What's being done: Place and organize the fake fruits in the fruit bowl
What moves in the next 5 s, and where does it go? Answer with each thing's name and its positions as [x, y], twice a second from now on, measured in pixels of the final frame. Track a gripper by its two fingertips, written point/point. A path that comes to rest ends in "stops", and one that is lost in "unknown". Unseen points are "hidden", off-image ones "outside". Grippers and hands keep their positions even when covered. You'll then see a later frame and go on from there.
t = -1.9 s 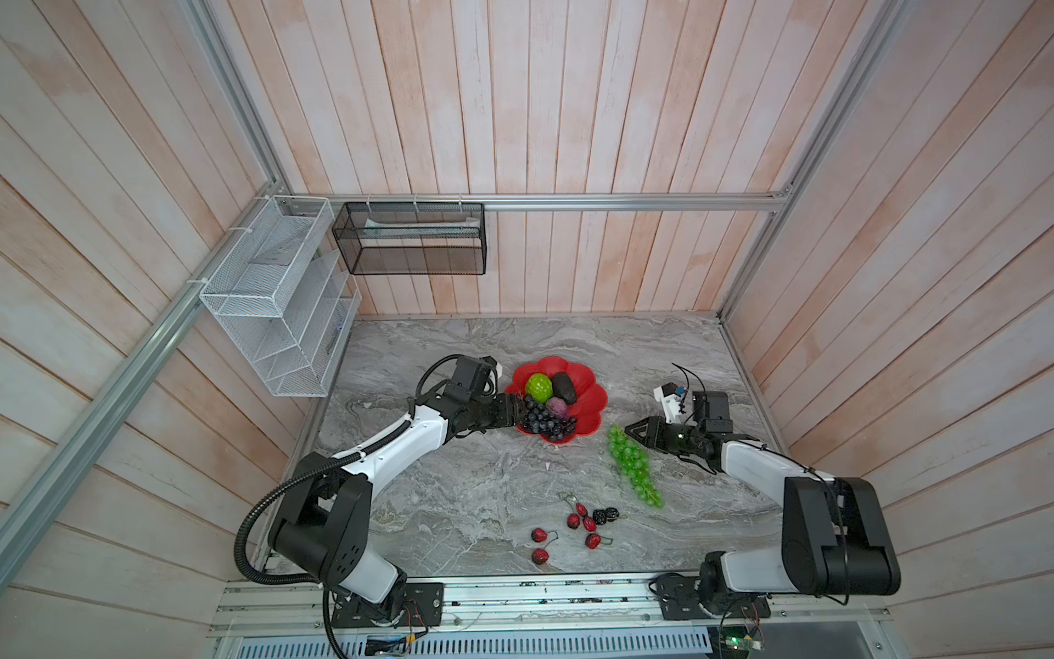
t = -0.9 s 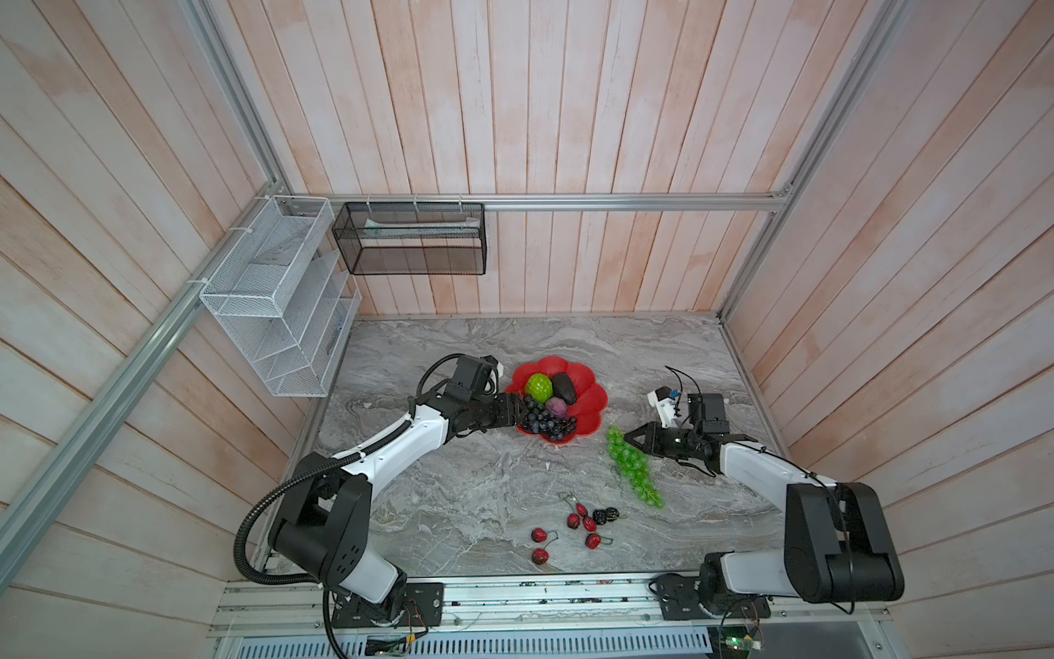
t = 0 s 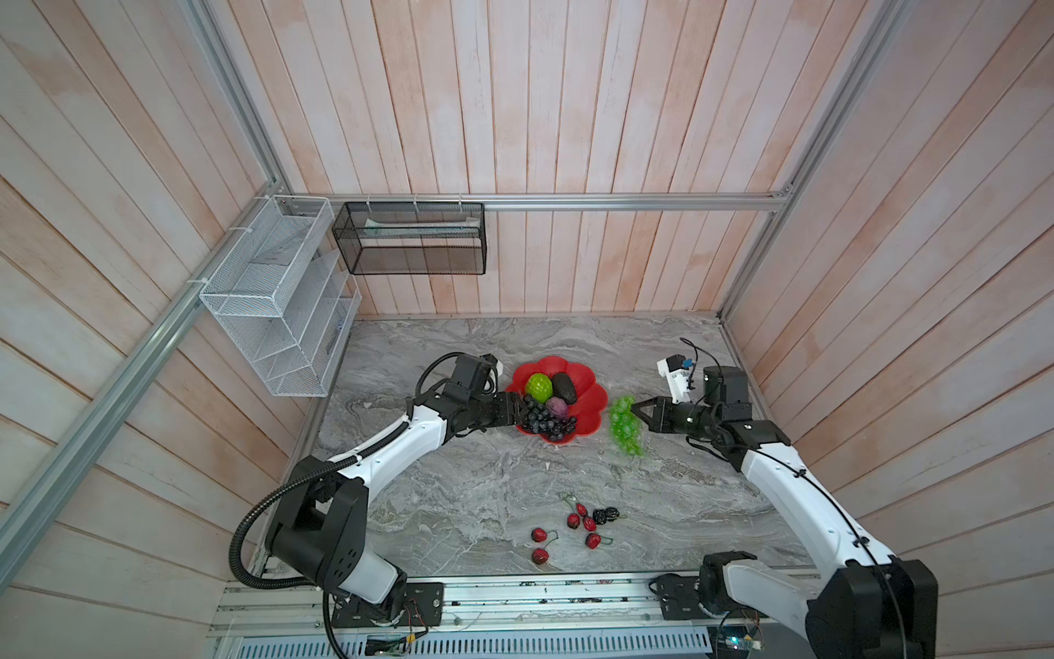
green grape bunch: [624, 425] [601, 403] [572, 408] [561, 410] [557, 410] [558, 413] [574, 420] [581, 413] [581, 404] stops
robot's right gripper: [632, 408]/[632, 408] [607, 366]/[607, 366] [570, 384]/[570, 384] [562, 389]/[562, 389] [559, 391]/[559, 391] [562, 391]/[562, 391] [584, 394]/[584, 394] [584, 386]/[584, 386] [583, 375]/[583, 375] stops

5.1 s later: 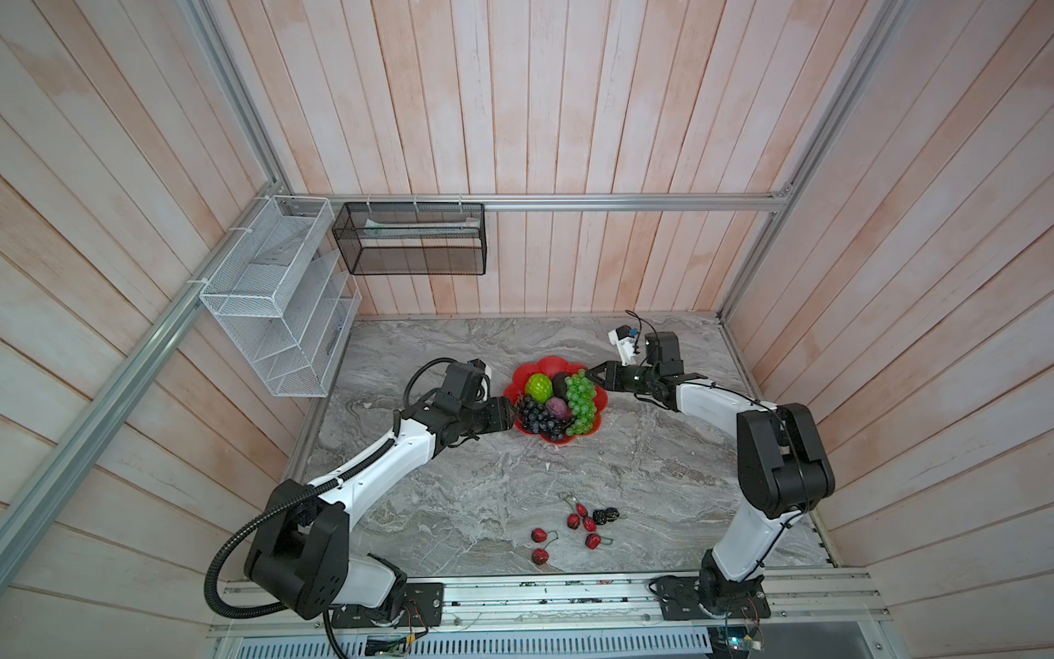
robot's left gripper: [494, 417]/[517, 413] [493, 419]/[517, 415] [492, 431]/[516, 427] [495, 442]/[520, 439] [497, 442]/[522, 439] [498, 443]/[522, 439] [493, 448]/[518, 445] [517, 469]/[541, 471] stops
robot's right gripper: [585, 374]/[590, 374] [582, 382]/[588, 381] [583, 379]/[595, 376] [595, 371]/[607, 369] [589, 379]/[596, 377] [583, 379]/[590, 378] [592, 368]/[603, 365] [594, 464]/[609, 461] [612, 507]/[630, 509] [617, 518]/[626, 520] [620, 513]/[625, 515]

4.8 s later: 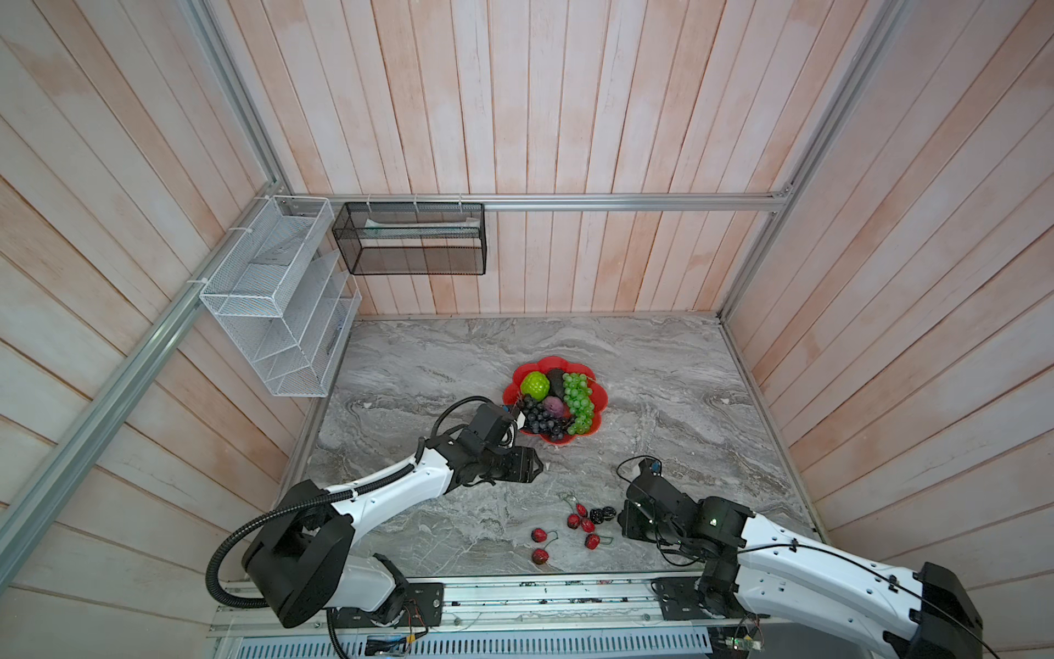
black cherry pair: [603, 516] [601, 514] [599, 514] [602, 513] [607, 514] [614, 492] [607, 448] [590, 417] [579, 414] [571, 412] [570, 410]
robot's left gripper: [518, 467]/[542, 469] [518, 467]/[542, 469] [516, 466]/[541, 468] [516, 467]/[540, 468] [515, 467]/[540, 469] [516, 463]/[541, 465] [503, 439]/[528, 435] [486, 428]/[513, 424] [469, 430]/[497, 424] stops
robot's right gripper: [619, 518]/[624, 519] [615, 502]/[626, 506] [612, 509]/[619, 511] [608, 495]/[619, 499] [611, 499]/[614, 500] [619, 484]/[619, 484] [617, 415]/[617, 415] [589, 403]/[589, 403] [576, 404]/[576, 404] [565, 398]/[565, 398] [564, 397]/[571, 397]

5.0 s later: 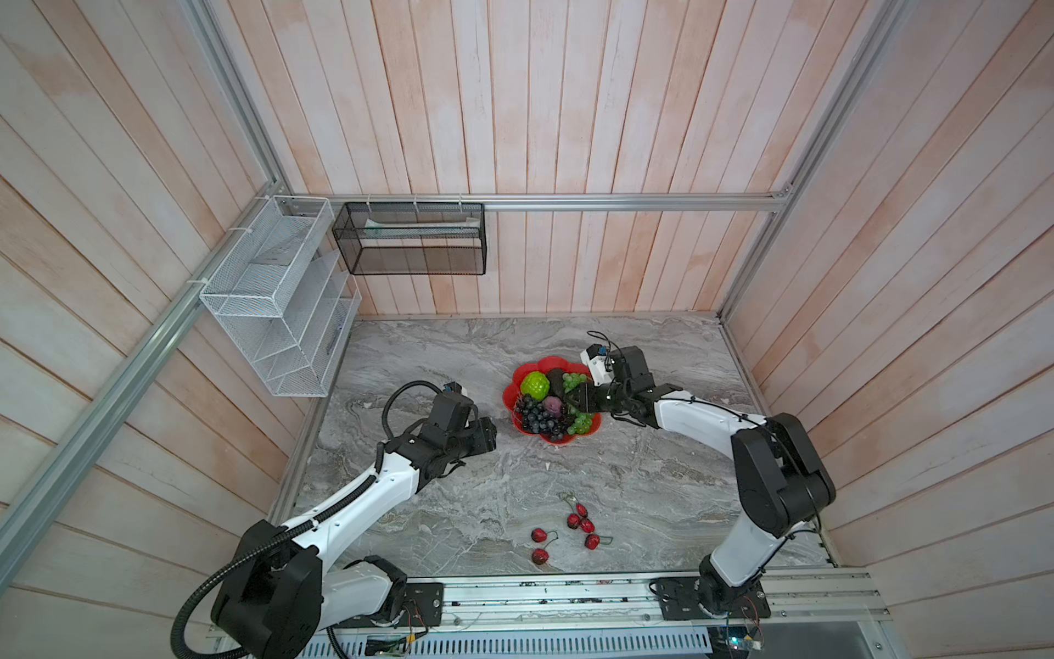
red cherry pair: [542, 545] [542, 545] [542, 545] [542, 545] hidden hidden hidden hidden [567, 422] stops
robot's left gripper: [468, 437]/[495, 430] [477, 445]/[502, 437] [512, 482]/[540, 487] [543, 519]/[566, 539] [541, 524]/[555, 538] [545, 526]/[551, 531] [543, 527]/[543, 527] [540, 446]/[540, 446] [574, 403]/[574, 403] [567, 400]/[569, 401] [565, 401]/[576, 404]
robot's right gripper: [564, 397]/[571, 397] [578, 420]/[590, 418] [596, 479]/[610, 478] [596, 469]/[621, 469] [601, 468]/[624, 469] [599, 465]/[621, 466] [598, 464]/[618, 465] [597, 453]/[617, 454] [605, 462]/[625, 465] [607, 471]/[627, 475] [608, 474]/[629, 478]

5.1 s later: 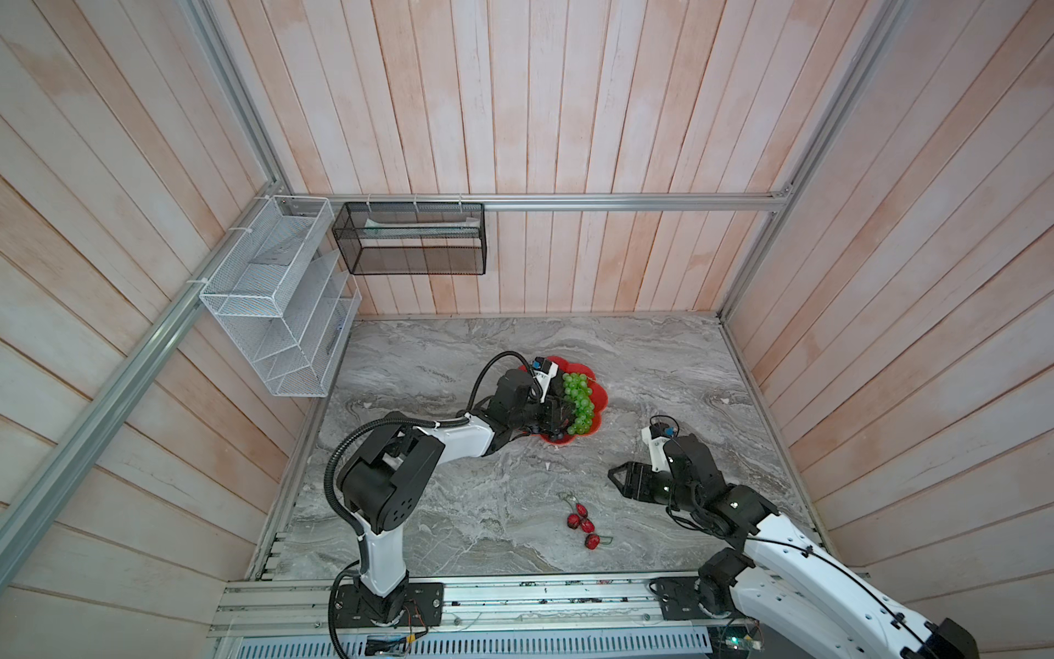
red cherry pair: [593, 534] [593, 534] [593, 534] [593, 534] [592, 533] [592, 531] [598, 530] [605, 494] [599, 440] [590, 426] [580, 424]
robot's left gripper: [561, 402]/[575, 406] [544, 389]/[565, 394] [525, 404]/[547, 410] [523, 408]/[545, 414] [523, 408]/[545, 414] [523, 413]/[545, 418] [525, 417]/[547, 421] [522, 419]/[545, 422] [512, 421]/[536, 421] [501, 424]/[526, 421] [498, 426]/[523, 422]
robot's right gripper: [610, 474]/[630, 478] [606, 502]/[628, 507] [601, 535]/[620, 544] [596, 537]/[612, 551] [594, 528]/[607, 541] [602, 522]/[608, 529] [607, 517]/[607, 517] [616, 480]/[616, 480] [609, 413]/[609, 413] [593, 407]/[594, 407] [581, 405]/[581, 405]

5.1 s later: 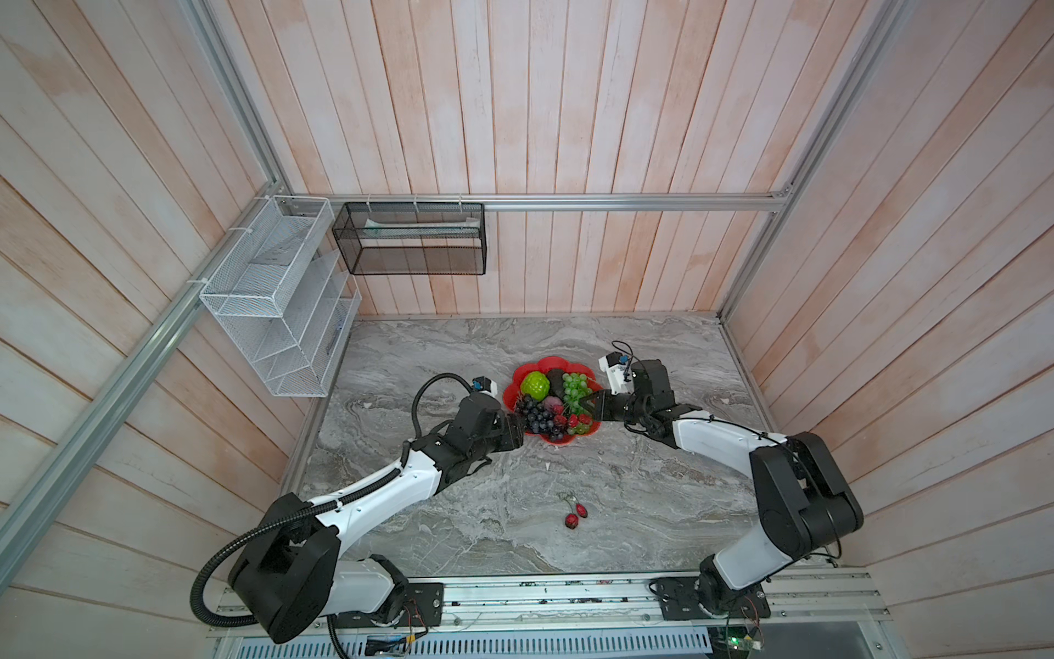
robot's left gripper: [498, 426]/[524, 423] [506, 414]/[534, 410] [505, 422]/[535, 420] [539, 499]/[568, 505] [557, 511]/[583, 512] [563, 497]/[583, 493] [561, 507]/[580, 500] [571, 504]/[585, 498] [577, 497]/[581, 495] [579, 495]/[580, 494] [575, 487]/[586, 485]
robot's right gripper: [579, 402]/[579, 402] [573, 395]/[582, 394] [585, 378]/[602, 375] [604, 397]/[622, 395] [606, 407]/[623, 407] [607, 408]/[623, 408] [606, 411]/[623, 411] stops

